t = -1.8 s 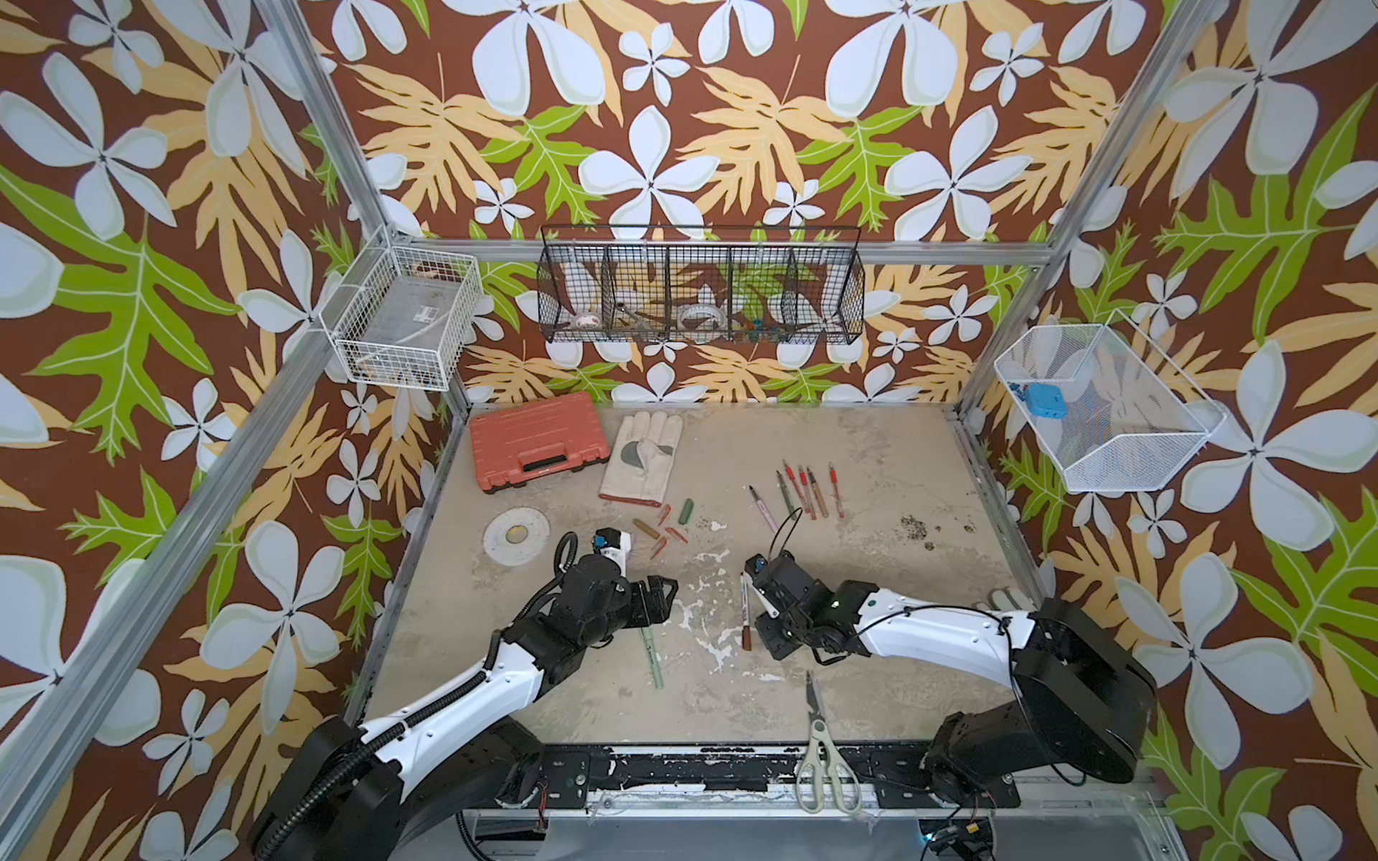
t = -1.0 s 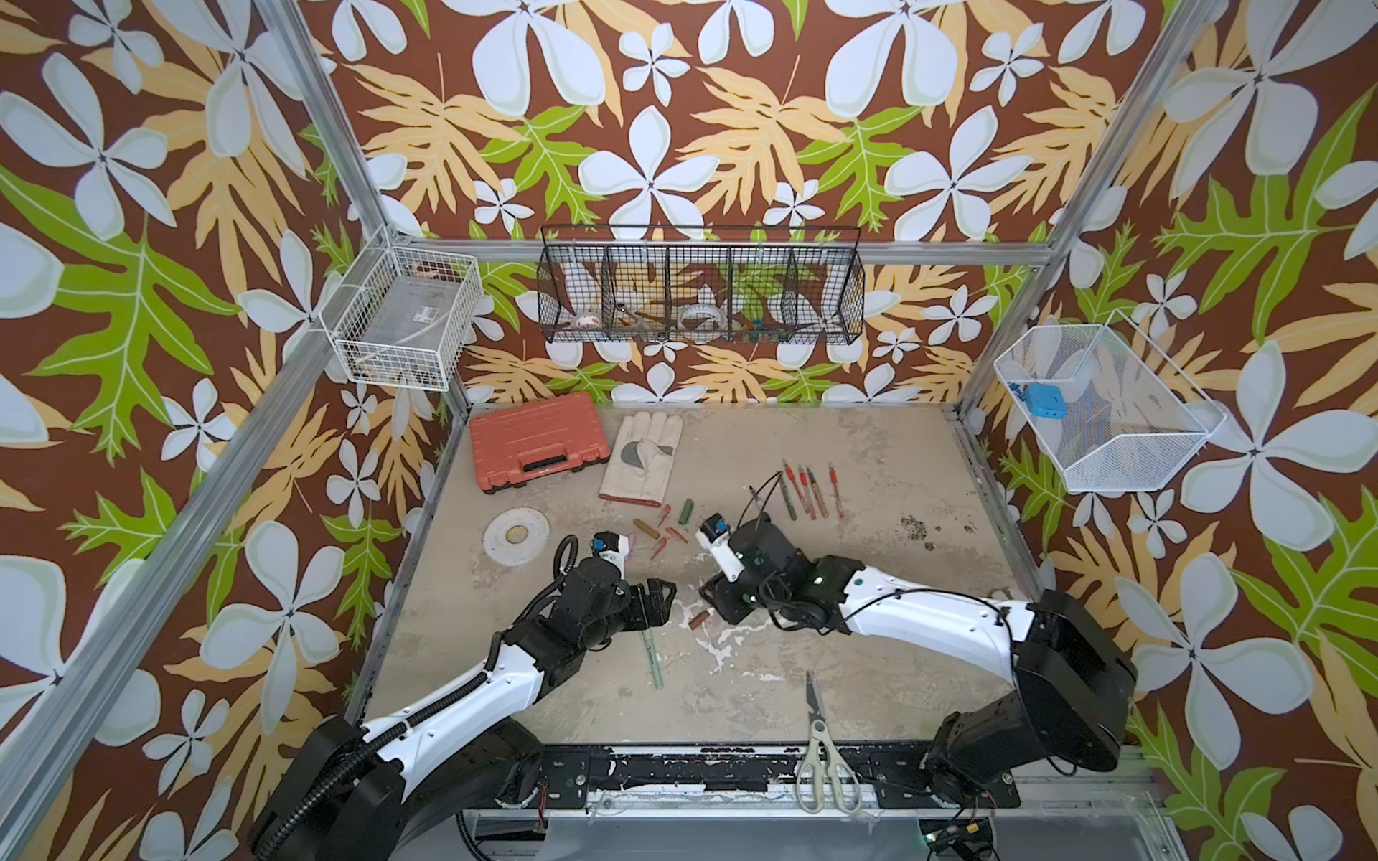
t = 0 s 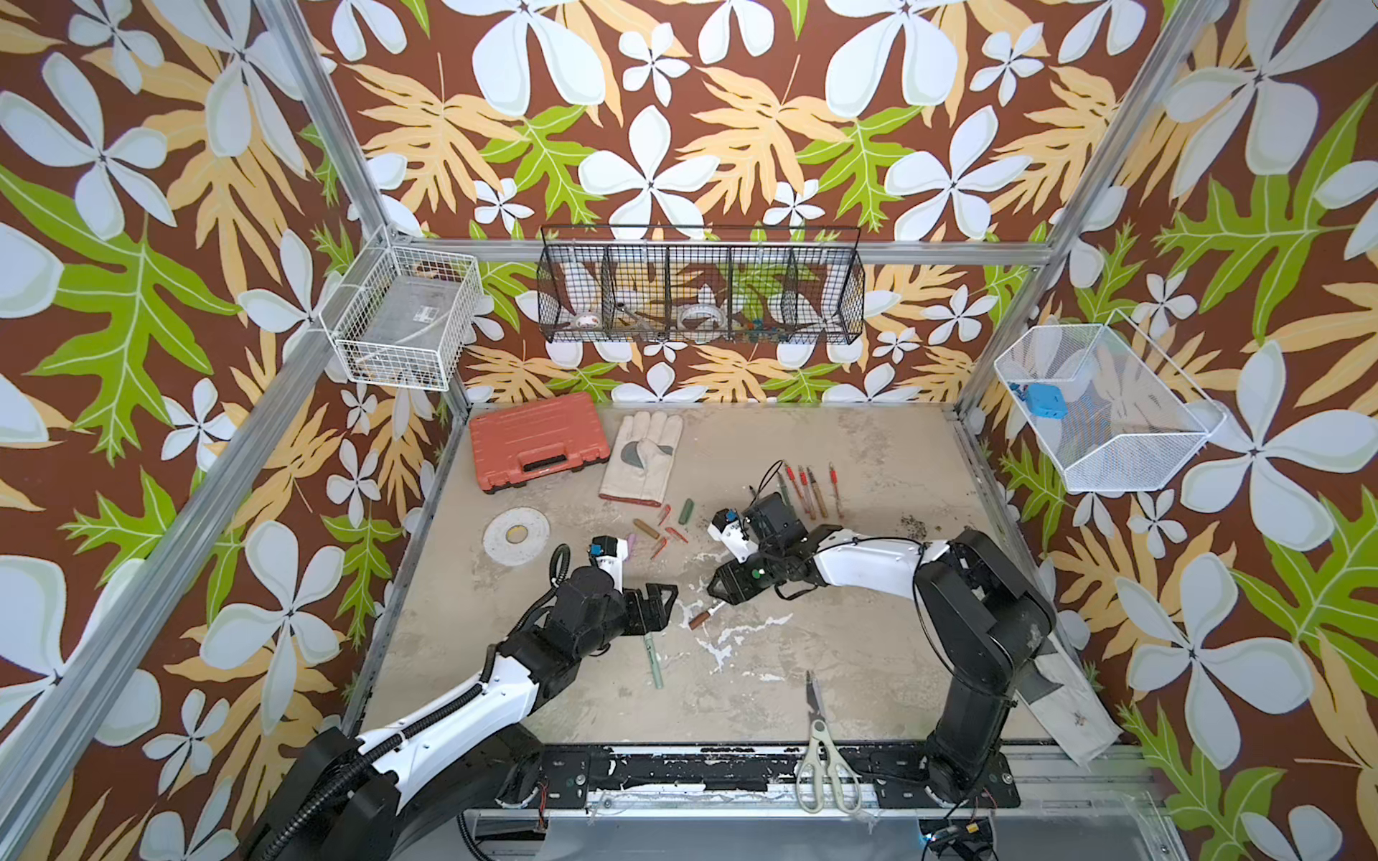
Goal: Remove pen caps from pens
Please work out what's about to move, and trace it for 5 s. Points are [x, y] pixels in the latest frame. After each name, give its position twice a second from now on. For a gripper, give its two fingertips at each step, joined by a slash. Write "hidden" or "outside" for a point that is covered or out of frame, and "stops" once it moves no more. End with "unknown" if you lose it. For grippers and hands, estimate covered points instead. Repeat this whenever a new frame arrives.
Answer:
white pen: [723, 598] [726, 601] [727, 604] [739, 621] stops
robot's right gripper: [710, 592]/[729, 581] [710, 596]/[730, 586] [711, 598]/[730, 587] [725, 617]/[743, 608] [716, 614]/[737, 589] [758, 600]/[774, 552] [750, 632]/[752, 586] [755, 643]/[753, 600] [746, 636]/[743, 607] [735, 637]/[733, 621] [727, 632]/[726, 630]

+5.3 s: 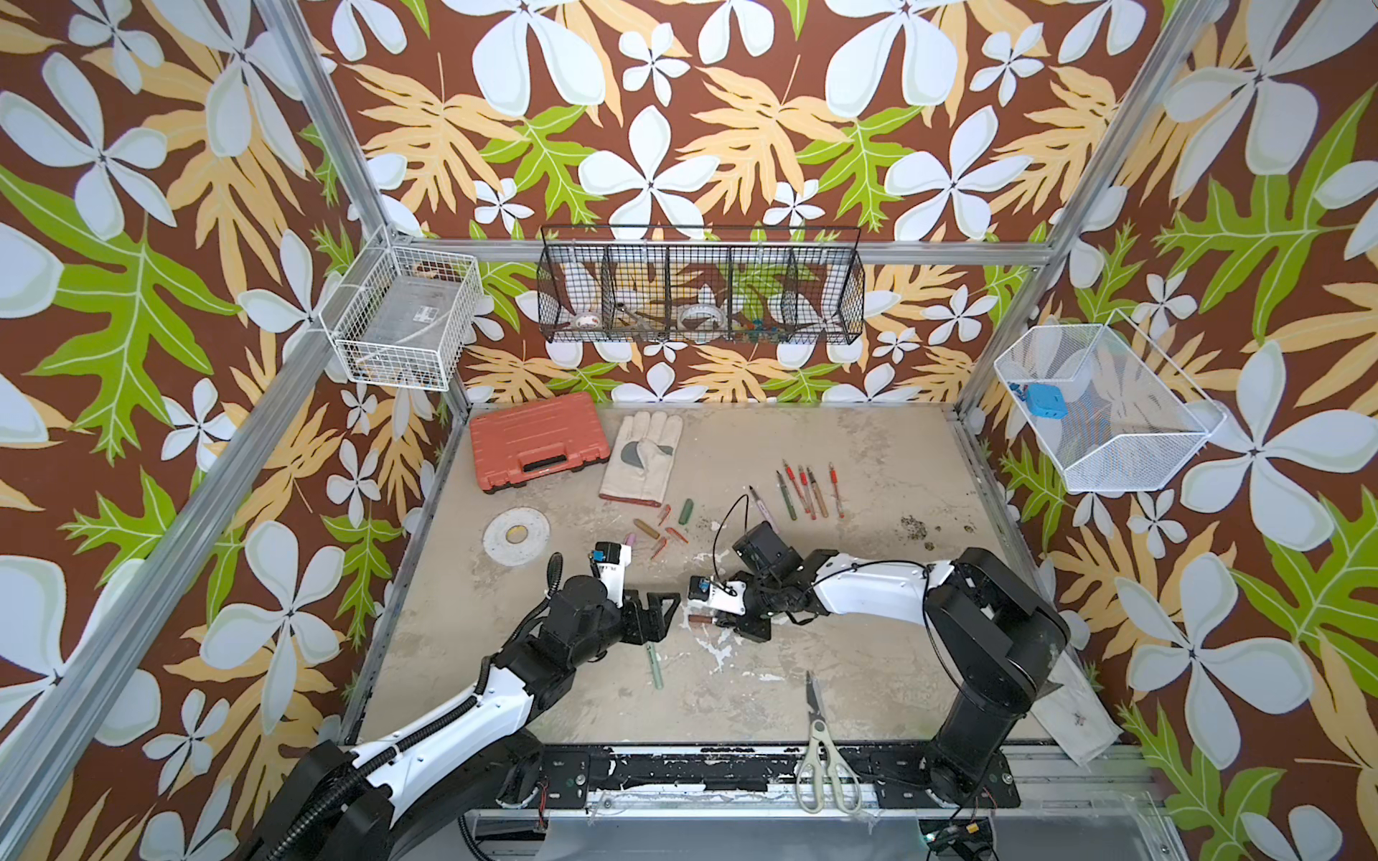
white pen: [736, 622] [741, 584] [744, 543] [740, 556] [743, 577] [740, 580] [729, 586] [723, 588] stops
brown pen cap: [700, 620] [705, 572] [710, 523] [710, 528] [719, 540] [716, 543] [705, 552] stops
robot's left gripper: [640, 595]/[679, 599] [639, 581]/[678, 584] [651, 520]/[691, 520] [650, 523]/[689, 526] [662, 535]/[697, 541] [672, 534]/[703, 544] [689, 538]/[711, 554] [700, 544]/[712, 555] stops
robot's right gripper: [722, 624]/[722, 623] [729, 597]/[729, 596] [721, 537]/[722, 536] [717, 547]/[717, 546] [731, 562]/[732, 561] [729, 562]/[730, 562] [718, 573]/[718, 572] [712, 577]/[712, 576] [711, 577]/[712, 576] [718, 580]/[727, 554] [700, 593]/[709, 570]

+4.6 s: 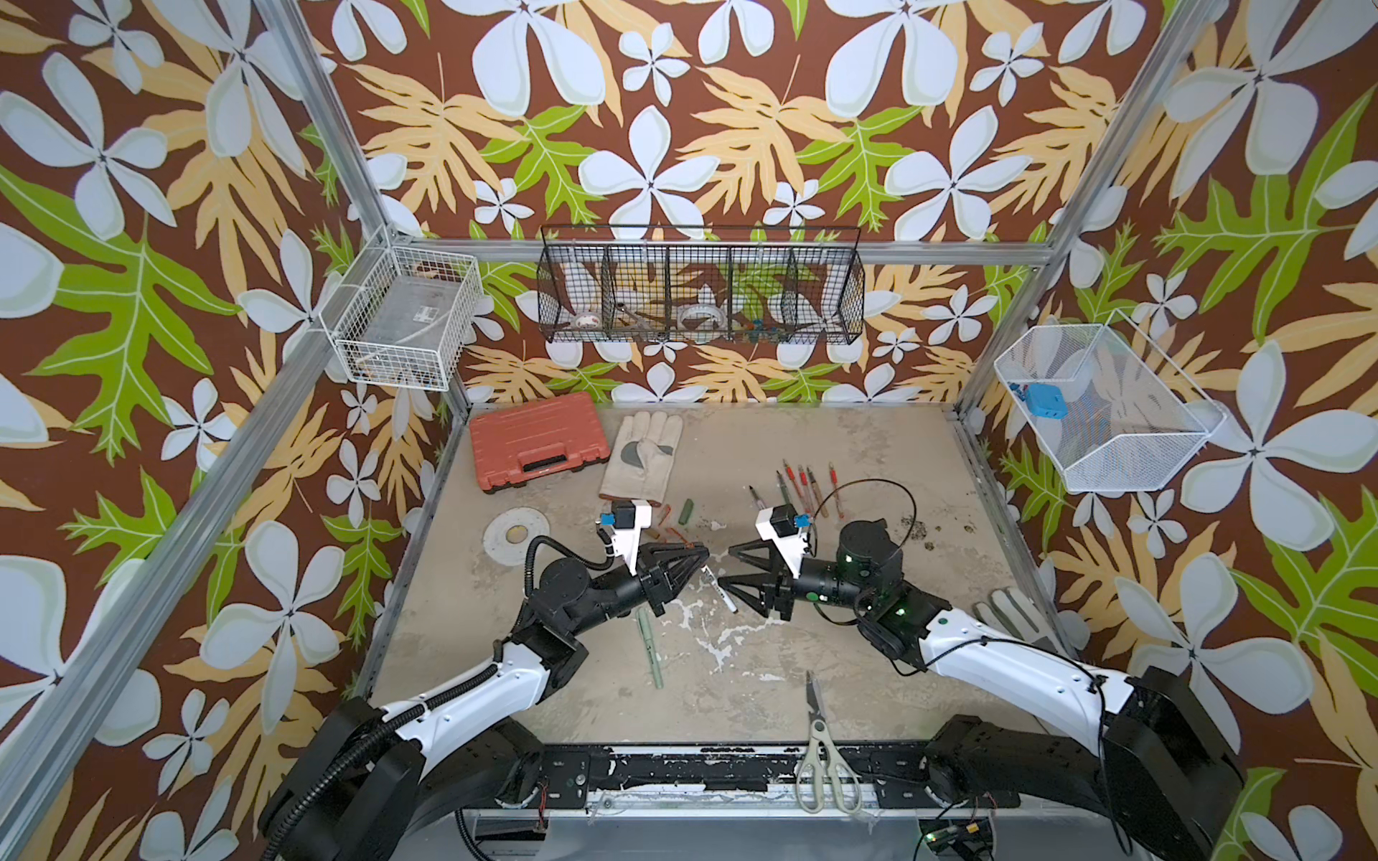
white pen: [715, 583] [716, 585] [716, 585] [713, 583] [711, 581] [707, 585] [704, 587] [704, 590] [723, 578] [749, 559] [771, 543]
brown pen cap: [693, 549] [695, 551] [694, 552] [691, 550] [687, 547] [683, 551] [679, 553] [666, 537] stops
robot's left gripper: [703, 547]/[707, 551] [705, 549]/[709, 552] [707, 551]/[710, 555] [704, 549]/[707, 553] [697, 545]/[701, 548] [691, 548]/[695, 551] [689, 551]/[693, 554] [673, 533]/[678, 535] [669, 534]/[674, 536] [675, 532]/[680, 533] [658, 536]/[665, 536]
robot's right gripper: [718, 581]/[728, 554] [701, 591]/[709, 569] [704, 587]/[709, 574] [704, 584]/[705, 582] [698, 580]/[699, 577] [691, 587]/[693, 585] [691, 591]/[692, 589] [697, 595]/[698, 592] [719, 580]/[721, 577] [732, 565]/[734, 563] [769, 543]/[770, 542]

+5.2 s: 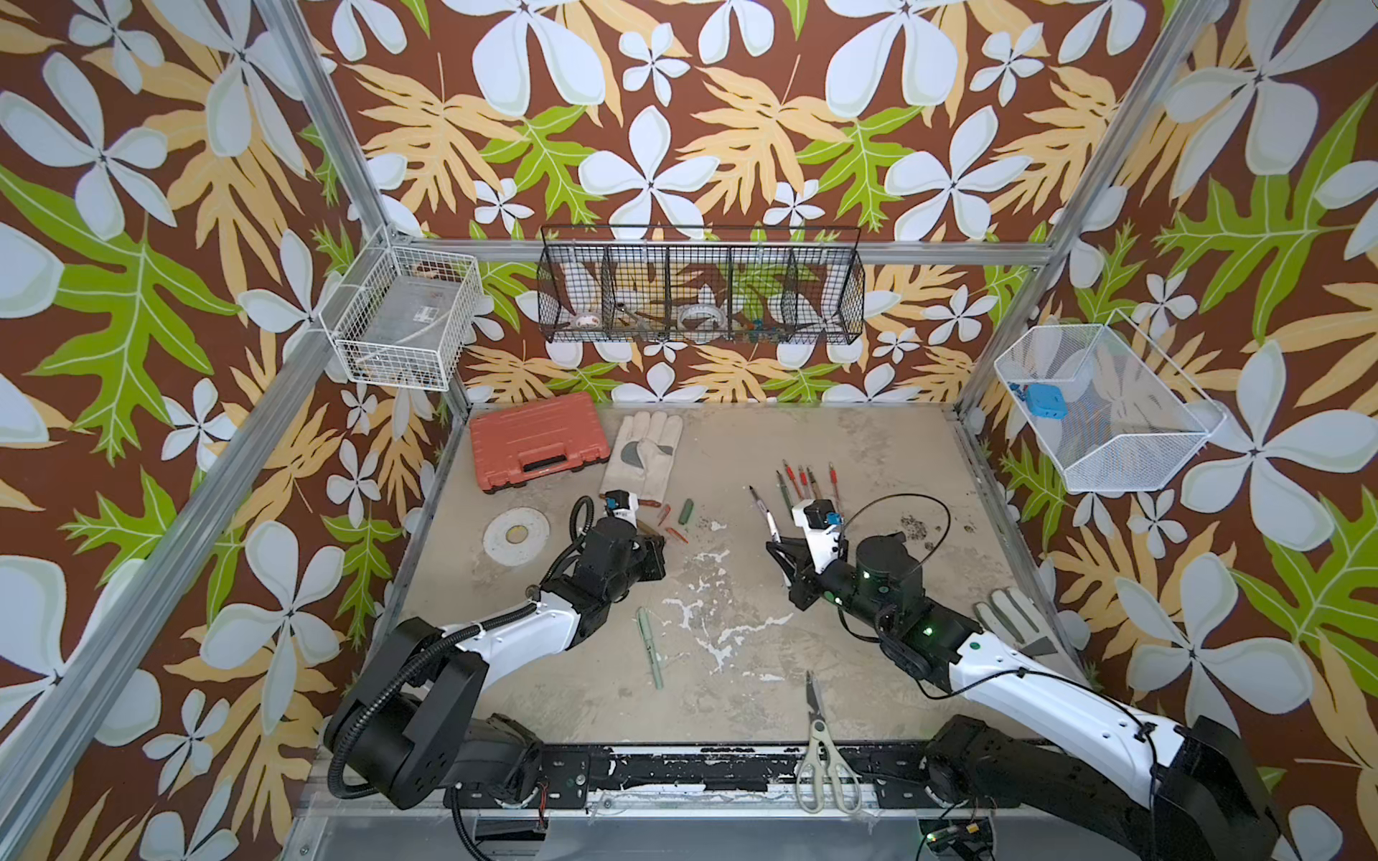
white pen: [777, 540] [775, 542] [775, 542] [775, 542] [777, 540] [794, 523] [819, 496] [837, 492] [857, 502] stops
robot's left gripper: [655, 541]/[662, 540] [654, 549]/[660, 548] [651, 553]/[658, 552] [645, 546]/[658, 544] [641, 536]/[659, 534] [655, 537]/[676, 540] [681, 540]/[701, 552] stops
robot's right gripper: [768, 544]/[770, 542] [765, 546]/[767, 545] [764, 546]/[766, 545] [764, 546]/[766, 545] [767, 544]/[768, 542] [783, 526]/[785, 526] [814, 493]/[816, 493] [823, 495]/[825, 495] [852, 497]/[854, 498] stops

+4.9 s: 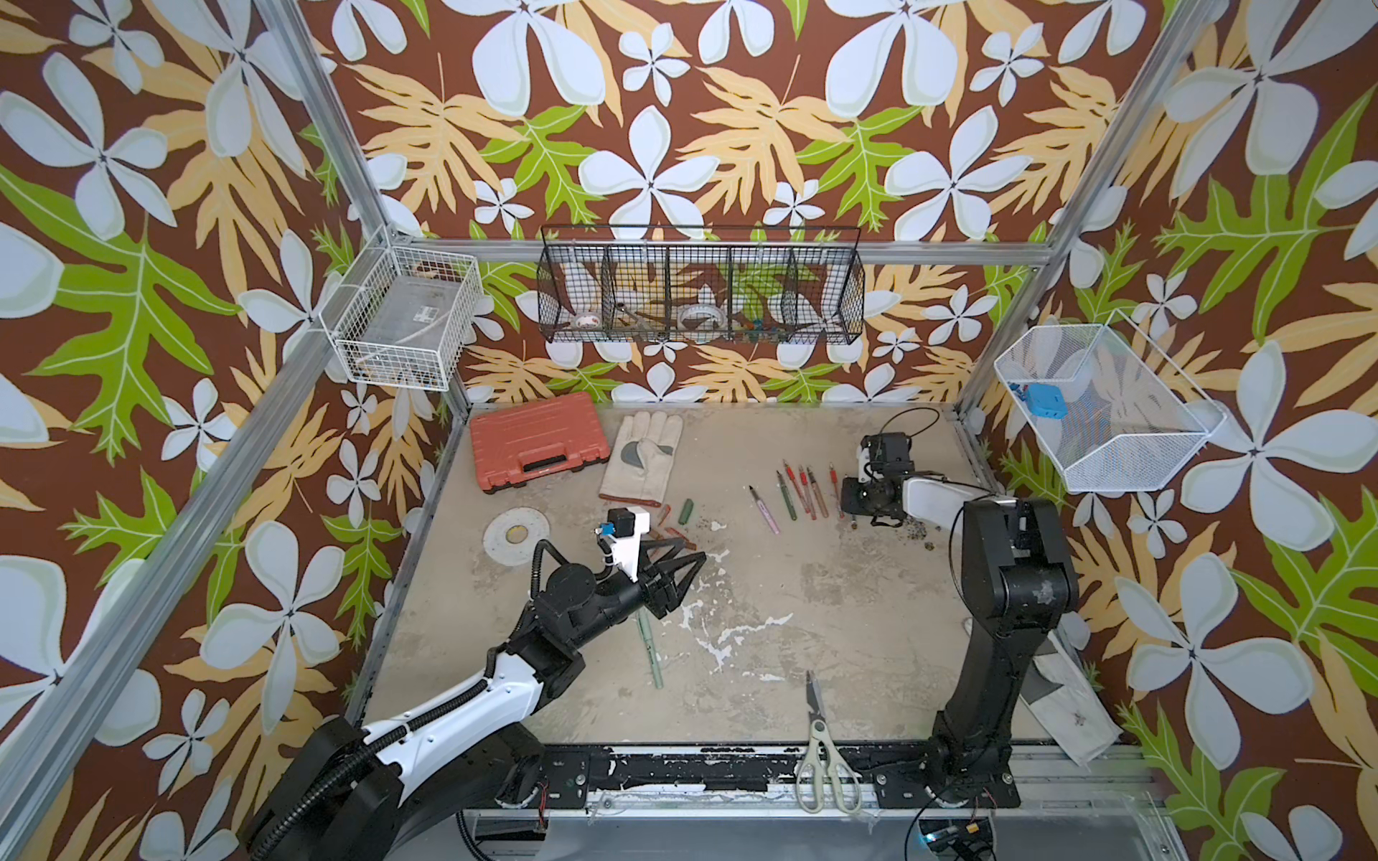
robot's left gripper: [684, 542]/[704, 556] [684, 541]/[704, 555] [675, 536]/[696, 549] [647, 525]/[673, 530] [659, 603]/[685, 603] [631, 660]/[658, 657] [629, 673]/[657, 668] [635, 663]/[656, 659] [640, 660]/[657, 658] stops
robot's right gripper: [847, 499]/[858, 500] [852, 465]/[869, 467] [825, 454]/[847, 453] [793, 519]/[812, 515] [740, 569]/[758, 557] [754, 572]/[773, 559] stops

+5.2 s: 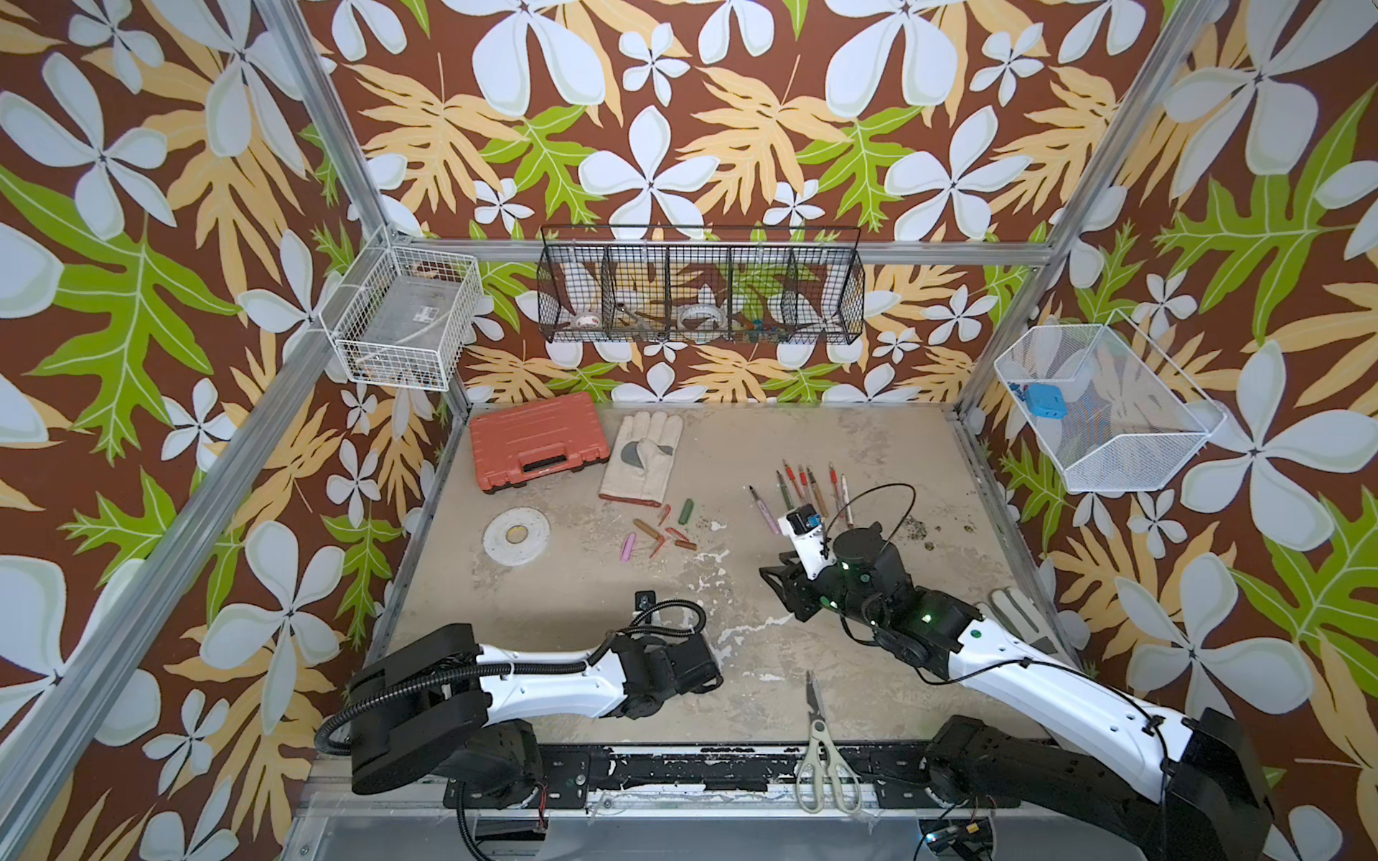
mint green pen: hidden [650, 609] [669, 552] [686, 545] [698, 550] [710, 554] [715, 560] stops
robot's left gripper: [650, 662]/[657, 661] [657, 616]/[664, 615] [670, 551]/[676, 553] [690, 563]/[695, 567] [696, 555]/[700, 558] [709, 565]/[712, 569] [714, 568]/[717, 571] [717, 570]/[720, 573] [720, 570]/[722, 573] [698, 539]/[720, 557] [687, 537]/[708, 549]
robot's right gripper: [760, 571]/[778, 559] [757, 578]/[773, 565] [751, 580]/[761, 569] [736, 591]/[741, 577] [735, 598]/[739, 582] [728, 598]/[731, 582] [715, 603]/[717, 588] stops

